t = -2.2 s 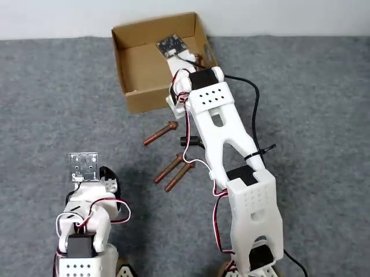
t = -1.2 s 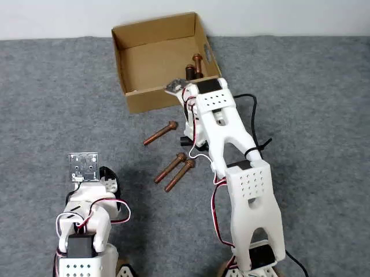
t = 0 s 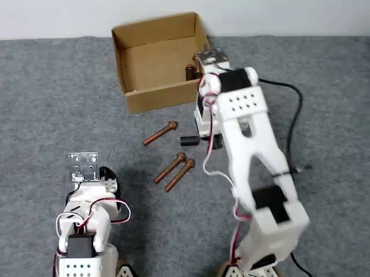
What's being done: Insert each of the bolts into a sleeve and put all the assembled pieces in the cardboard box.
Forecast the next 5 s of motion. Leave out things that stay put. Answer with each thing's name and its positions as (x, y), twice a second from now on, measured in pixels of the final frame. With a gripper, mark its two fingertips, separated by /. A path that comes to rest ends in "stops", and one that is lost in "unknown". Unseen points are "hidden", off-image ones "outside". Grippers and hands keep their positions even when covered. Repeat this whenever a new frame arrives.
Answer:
copper bolt: (161, 133) (161, 133) (161, 133) (161, 133) (161, 133) (161, 133) (161, 133) hidden (156, 102) (145, 113) (135, 131)
black sleeve: (217, 141) hidden hidden hidden hidden hidden (247, 194) (247, 194) (247, 194) (243, 189) (217, 174)
left gripper: (102, 168)/(106, 168) (101, 167)/(105, 167) (107, 159)/(112, 159) (124, 143)/(132, 145) (146, 128)/(157, 134) (156, 125)/(166, 132) (161, 126)/(171, 133) (164, 117)/(170, 121) (156, 93)/(164, 96) (141, 102)/(152, 104) (127, 121)/(140, 121)
right gripper: (211, 140)/(221, 138) (233, 165)/(243, 164) (242, 185)/(253, 185) (242, 194)/(253, 195) (242, 194)/(253, 196) (242, 194)/(253, 196) (241, 193)/(253, 195) (241, 193)/(253, 195) (241, 193)/(253, 195) (236, 188)/(248, 189) (209, 173)/(222, 169)

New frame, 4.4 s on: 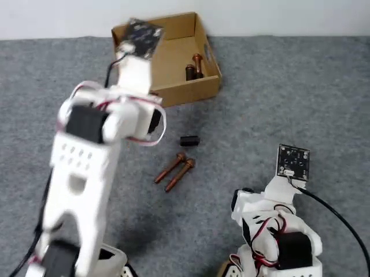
copper bolt: (147, 110) (133, 128) (142, 142) (150, 156) (156, 168) (162, 178) (165, 180) (180, 170) (222, 151) (218, 111) (196, 61)
black sleeve: (247, 193) (223, 174) (193, 176) (169, 179) (169, 181) (168, 183) (165, 186) (181, 175) (221, 156) (216, 114) (198, 62)
left gripper: (145, 98)/(155, 101) (127, 118)/(139, 118) (129, 132)/(143, 132) (133, 146)/(148, 147) (143, 160)/(157, 163) (151, 173)/(166, 178) (151, 179)/(173, 186) (117, 165)/(122, 167) (96, 163)/(101, 164) (102, 172)/(106, 173) (101, 172)/(105, 173)
right gripper: (241, 192)/(253, 194) (215, 172)/(229, 169) (185, 176)/(196, 168) (160, 180)/(171, 168) (161, 181)/(171, 170) (162, 183)/(171, 171) (160, 184)/(169, 171) (175, 175)/(186, 162) (212, 151)/(228, 149) (207, 109)/(223, 108) (186, 58)/(200, 57)

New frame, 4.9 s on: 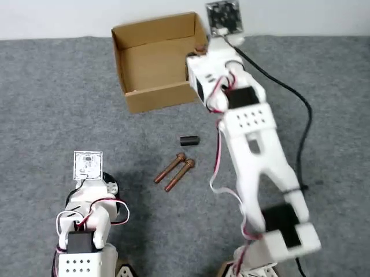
copper bolt: (200, 59) (181, 70) (166, 78) hidden hidden (180, 74) stops
black sleeve: (198, 62) hidden hidden hidden hidden (181, 79) (181, 79) (181, 79) hidden (181, 79) (181, 79)
black sleeve: (190, 141) (190, 141) (190, 141) (190, 141) (190, 141) (190, 141) (190, 141) (190, 141) (197, 135) (219, 143) (235, 160)
left gripper: (101, 172)/(105, 173) (101, 172)/(105, 173) (101, 172)/(105, 173) (101, 172)/(105, 173) (99, 173)/(103, 173) (98, 173)/(102, 173) (98, 173)/(102, 173) (98, 173)/(102, 173) (98, 173)/(102, 173) (101, 172)/(105, 173) (111, 169)/(117, 171)
right gripper: (190, 56)/(203, 55) (172, 67)/(185, 65) (159, 77)/(172, 73) (163, 82)/(178, 76) (173, 101)/(187, 95) (183, 134)/(196, 128) (185, 141)/(198, 136) (185, 142)/(197, 138) (191, 136)/(202, 132) (212, 142)/(223, 139) (228, 159)/(239, 158)

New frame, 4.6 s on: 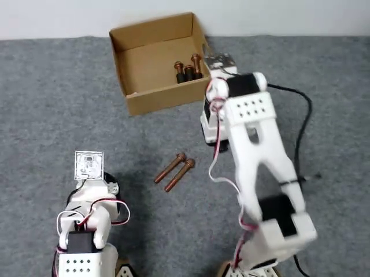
copper bolt: (170, 167) (170, 167) (170, 167) (170, 167) (170, 167) (170, 167) (168, 166) (163, 176) (157, 169) (144, 151) (140, 150)
black sleeve: (224, 145) (238, 163) (252, 182) (257, 190) (257, 190) (257, 190) (256, 190) (256, 190) (258, 188) (239, 181) (205, 180)
left gripper: (102, 172)/(106, 173) (114, 169)/(119, 170) (125, 165)/(133, 168) (140, 163)/(148, 167) (157, 160)/(166, 166) (170, 158)/(179, 165) (170, 157)/(177, 162) (167, 164)/(173, 168) (158, 155)/(166, 159) (138, 139)/(150, 141) (128, 140)/(142, 142)
right gripper: (217, 144)/(228, 141) (231, 162)/(242, 162) (244, 180)/(257, 182) (250, 188)/(262, 190) (250, 188)/(262, 191) (250, 189)/(262, 191) (249, 189)/(262, 191) (249, 189)/(262, 191) (249, 186)/(264, 188) (230, 181)/(245, 178) (197, 181)/(210, 174)

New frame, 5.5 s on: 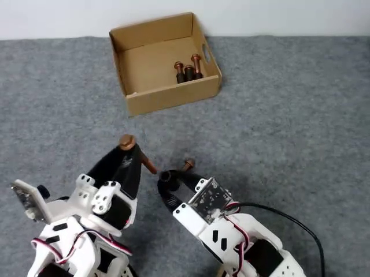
copper bolt: (139, 155) (149, 162) (154, 163) (166, 180) (166, 179) (198, 160) (229, 164) (222, 132) (199, 60) (169, 59) hidden
black sleeve: (169, 181) (170, 182) (170, 182) (168, 186) (169, 184) (198, 166) (228, 170) (221, 137) (197, 63) (167, 62) hidden
left gripper: (121, 147)/(137, 147) (131, 150)/(146, 152) (139, 154)/(153, 156) (157, 179)/(173, 184) (134, 164)/(166, 176) (99, 144)/(104, 146) (106, 166)/(112, 166) (107, 174)/(112, 174) (107, 175)/(112, 175) (104, 176)/(109, 176) (103, 176)/(108, 176)
right gripper: (161, 183)/(173, 172) (160, 184)/(172, 173) (160, 184)/(172, 173) (161, 185)/(173, 172) (161, 185)/(172, 173) (191, 165)/(205, 156) (219, 166)/(235, 164) (212, 133)/(228, 132) (189, 59)/(204, 58) (160, 60)/(173, 57) (157, 72)/(168, 69)

